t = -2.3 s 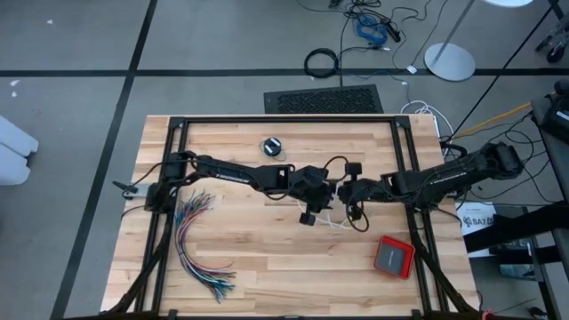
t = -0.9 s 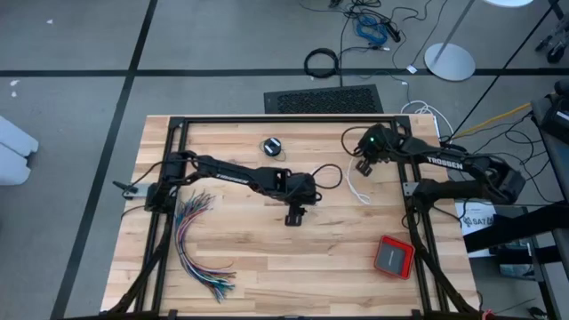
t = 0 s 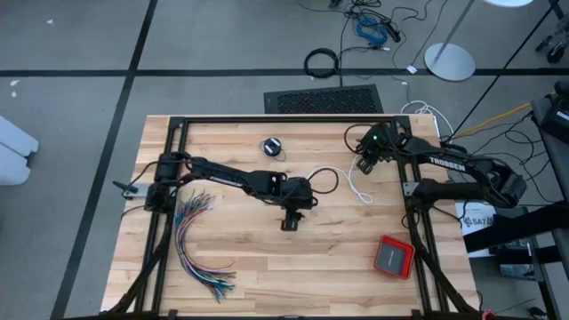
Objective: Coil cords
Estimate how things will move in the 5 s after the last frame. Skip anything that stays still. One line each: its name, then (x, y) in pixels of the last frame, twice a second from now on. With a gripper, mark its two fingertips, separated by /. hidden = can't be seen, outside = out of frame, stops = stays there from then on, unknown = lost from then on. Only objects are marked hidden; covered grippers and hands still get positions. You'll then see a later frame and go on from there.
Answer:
black spool of green wire: (272, 147) (272, 147) (272, 147) (272, 147) (272, 147) (272, 147) (272, 147) (272, 147) (274, 150) (277, 155) (279, 161)
thin green wire: (275, 154) (275, 154) (275, 154) (275, 154) (275, 154) (275, 154) (275, 154) (275, 154) (278, 156) (282, 161) (287, 165)
robot's left gripper: (305, 206)/(304, 217) (306, 200)/(304, 211) (301, 183)/(301, 194) (285, 150)/(288, 161) (274, 155)/(275, 165) (272, 152)/(273, 161) (276, 147)/(277, 156) (273, 146)/(274, 156) (272, 151)/(272, 155) (283, 167)/(283, 171) (283, 165)/(283, 169)
robot's right gripper: (363, 154)/(367, 149) (364, 145)/(371, 138) (358, 149)/(363, 142) (348, 172)/(349, 164) (338, 194)/(337, 184) (328, 200)/(326, 190) (322, 201)/(321, 191) (322, 201)/(321, 191) (322, 201)/(321, 191) (322, 201)/(321, 191) (314, 184)/(314, 174)

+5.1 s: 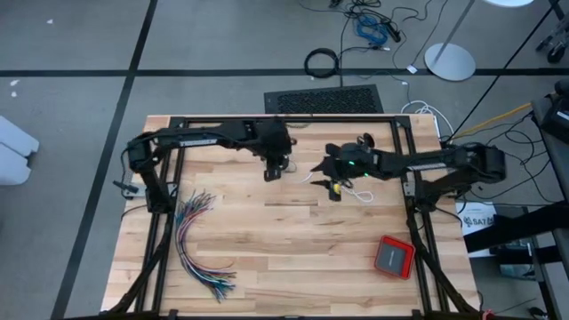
black spool of green wire: (280, 162) (280, 162) (280, 162) (284, 162) (288, 162) (289, 163) (290, 164) (290, 162) (295, 162) (302, 161) (309, 161)
thin green wire: (288, 166) (280, 164) (271, 161) (273, 163) (275, 164) (276, 164) (276, 164) (277, 164) (287, 165) (302, 168) (317, 171)
robot's left gripper: (284, 160)/(284, 165) (277, 180)/(277, 185) (270, 184)/(271, 189) (270, 188)/(271, 193) (270, 187)/(271, 192) (270, 187)/(271, 192) (270, 187)/(271, 192) (270, 187)/(271, 192) (270, 182)/(271, 187) (286, 174)/(288, 180) (293, 174)/(295, 179)
robot's right gripper: (310, 183)/(310, 172) (293, 171)/(292, 161) (278, 168)/(277, 160) (285, 167)/(284, 161) (290, 169)/(290, 169) (290, 170)/(289, 164) (291, 171)/(290, 165) (291, 169)/(290, 166) (293, 165)/(292, 161) (303, 162)/(302, 157) (314, 169)/(313, 164)

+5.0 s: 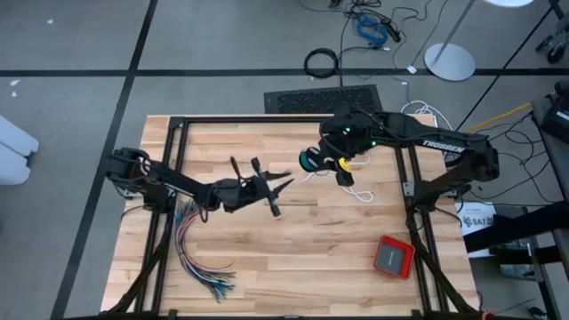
black spool of green wire: (309, 161) (309, 167) (310, 172) (311, 171) (315, 168) (314, 179) (320, 156) (318, 154) (318, 171) stops
thin green wire: (317, 171) (317, 176) (317, 180) (315, 178) (309, 171) (311, 171) (306, 177) (300, 177) (301, 180) (307, 187) (301, 190)
robot's left gripper: (293, 174)/(295, 179) (295, 155)/(298, 160) (303, 165)/(305, 170) (306, 163)/(306, 163) (300, 170)/(300, 170) (300, 165)/(300, 165) (294, 153)/(294, 153) (288, 171)/(288, 171) (284, 161)/(289, 176) (296, 153)/(301, 171) (311, 156)/(315, 170)
robot's right gripper: (314, 169)/(313, 164) (315, 179)/(313, 174) (315, 181)/(313, 176) (316, 180)/(314, 176) (317, 167)/(316, 162) (313, 181)/(311, 176) (327, 169)/(327, 164) (320, 173)/(318, 167) (325, 179)/(323, 174) stops

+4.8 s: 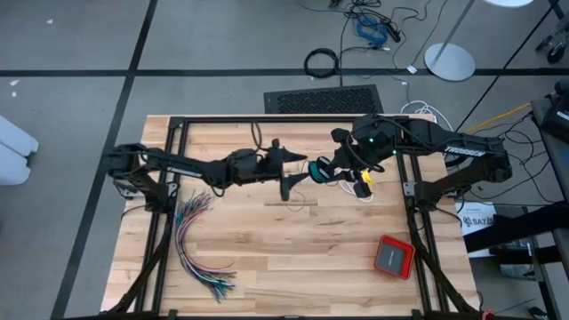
black spool of green wire: (319, 171) (320, 173) (322, 180) (318, 169) (315, 158) (331, 193) (338, 150) (336, 183) (345, 192) (335, 186) (336, 188)
thin green wire: (299, 189) (303, 191) (301, 192) (303, 198) (304, 204) (300, 193) (318, 174) (292, 205) stops
robot's left gripper: (308, 158)/(312, 174) (310, 160)/(312, 169) (309, 165)/(309, 166) (314, 172)/(314, 172) (315, 199)/(315, 199) (307, 155)/(307, 156) (294, 170)/(294, 171) (296, 170)/(296, 170) (296, 157)/(300, 172) (326, 179)/(326, 195) (332, 175)/(334, 190)
robot's right gripper: (325, 179)/(323, 174) (327, 182)/(325, 177) (329, 189)/(326, 184) (331, 193)/(329, 188) (318, 169)/(317, 164) (337, 201)/(334, 196) (340, 161)/(340, 155) (343, 193)/(340, 188) (351, 200)/(349, 195) (342, 196)/(339, 190) (339, 195)/(336, 190)

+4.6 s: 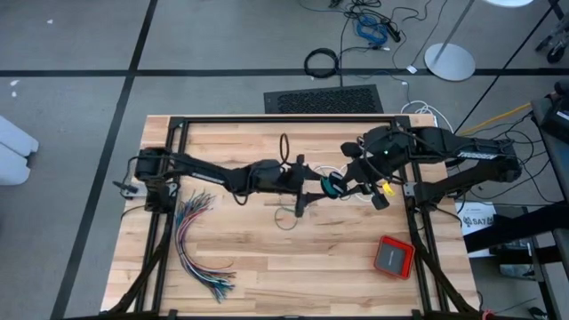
black spool of green wire: (333, 185) (337, 189) (341, 192) (339, 179) (326, 180) (341, 193) (337, 187) (333, 190) (331, 191) (331, 192) (329, 183)
thin green wire: (293, 210) (295, 207) (297, 204) (296, 202) (296, 206) (300, 202) stops
robot's left gripper: (329, 180)/(329, 196) (332, 172)/(335, 188) (330, 179)/(330, 180) (318, 185)/(318, 185) (318, 183)/(318, 183) (313, 156)/(317, 169) (300, 148)/(306, 164) (323, 169)/(322, 187) (333, 175)/(334, 187) (324, 172)/(324, 173) (316, 181)/(316, 181)
robot's right gripper: (340, 195)/(337, 190) (339, 195)/(336, 190) (345, 200)/(342, 195) (343, 182)/(342, 177) (332, 196)/(329, 191) (348, 201)/(345, 195) (344, 197)/(342, 192) (338, 200)/(335, 195) (337, 201)/(334, 196) (339, 201)/(336, 196) (338, 196)/(336, 191)

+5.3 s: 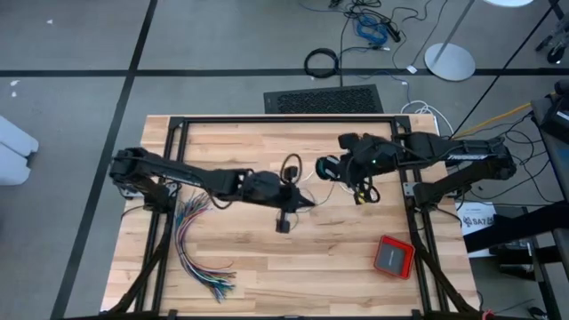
black spool of green wire: (326, 168) (325, 192) (331, 204) (331, 202) (328, 201) (333, 188) (338, 175) (344, 175) (352, 185) (343, 164) (337, 155)
thin green wire: (302, 203) (294, 206) (295, 204) (293, 206) (291, 208) (294, 206) (298, 204) (299, 200) (297, 194) (296, 199) (295, 202)
robot's left gripper: (314, 204)/(314, 205) (314, 175)/(315, 186) (325, 171)/(324, 187) (332, 187)/(328, 205) (340, 192)/(337, 210) (338, 192)/(337, 196) (327, 178)/(327, 178) (317, 182)/(317, 182) (312, 158)/(312, 158) (304, 196)/(304, 196) (313, 193)/(313, 201)
robot's right gripper: (331, 179)/(330, 174) (334, 207)/(330, 202) (339, 213)/(336, 208) (339, 211)/(336, 206) (337, 210)/(333, 205) (338, 210)/(335, 205) (351, 196)/(349, 191) (338, 197)/(335, 192) (357, 195)/(356, 190) (345, 169)/(344, 163) (340, 166)/(340, 161)

